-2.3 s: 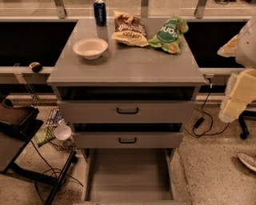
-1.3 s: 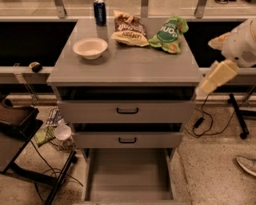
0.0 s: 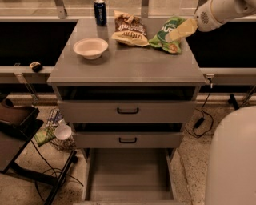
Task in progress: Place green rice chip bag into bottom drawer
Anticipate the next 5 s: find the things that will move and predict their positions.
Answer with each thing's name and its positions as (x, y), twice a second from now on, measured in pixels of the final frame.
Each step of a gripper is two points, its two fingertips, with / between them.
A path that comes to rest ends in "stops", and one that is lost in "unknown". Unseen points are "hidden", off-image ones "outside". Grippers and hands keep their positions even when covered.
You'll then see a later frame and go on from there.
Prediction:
green rice chip bag: (169, 35) (169, 35) (169, 35) (169, 35) (169, 35) (169, 36) (167, 35) (167, 35) (166, 35) (168, 30) (181, 17)
robot gripper with yellow fingers: (167, 39)/(180, 22) (166, 37)/(177, 20) (162, 29)/(174, 17) (160, 27)/(178, 20) (158, 32)/(176, 30) (157, 35)/(174, 34) (156, 36)/(167, 36) (156, 35)/(164, 35) (156, 35)/(163, 35) (158, 31)/(165, 31) (173, 18)/(180, 19)

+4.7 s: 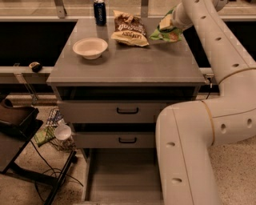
green rice chip bag: (169, 25) (187, 13) (211, 3) (228, 7) (230, 17) (232, 28) (234, 33) (236, 40) (239, 47) (233, 51) (232, 68)
robot gripper with yellow fingers: (160, 28)/(167, 28) (179, 14)/(186, 14) (200, 3)/(206, 5) (216, 6)/(222, 9) (216, 16)/(223, 18) (216, 26)/(223, 28) (218, 31)/(225, 33) (221, 36)/(227, 40) (223, 43)/(230, 47) (219, 46)/(226, 50) (217, 63)/(224, 68)

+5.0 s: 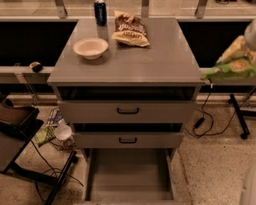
green rice chip bag: (232, 68) (233, 103) (234, 137) (234, 159) (231, 157) (215, 166) (196, 181) (169, 185) (153, 183) (145, 179) (136, 176)
robot gripper with yellow fingers: (217, 63)/(224, 68) (220, 94)/(228, 103) (223, 126)/(232, 137) (225, 146)/(234, 159) (222, 145)/(233, 157) (210, 154)/(220, 169) (192, 171)/(202, 189) (168, 175)/(176, 191) (153, 173)/(160, 190) (145, 169)/(152, 186) (137, 166)/(144, 183)

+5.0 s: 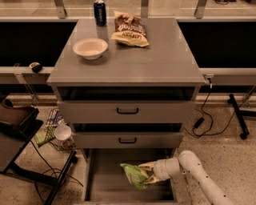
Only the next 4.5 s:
green rice chip bag: (136, 176) (138, 180) (140, 183) (142, 189) stops
robot gripper with yellow fingers: (137, 166)/(144, 183) (137, 166)/(144, 185) (136, 165)/(144, 186) (137, 157)/(151, 193) (136, 157)/(152, 193) (139, 159)/(163, 196) (144, 162)/(181, 199) (143, 158)/(194, 195) (132, 151)/(197, 186) (128, 122)/(196, 170)

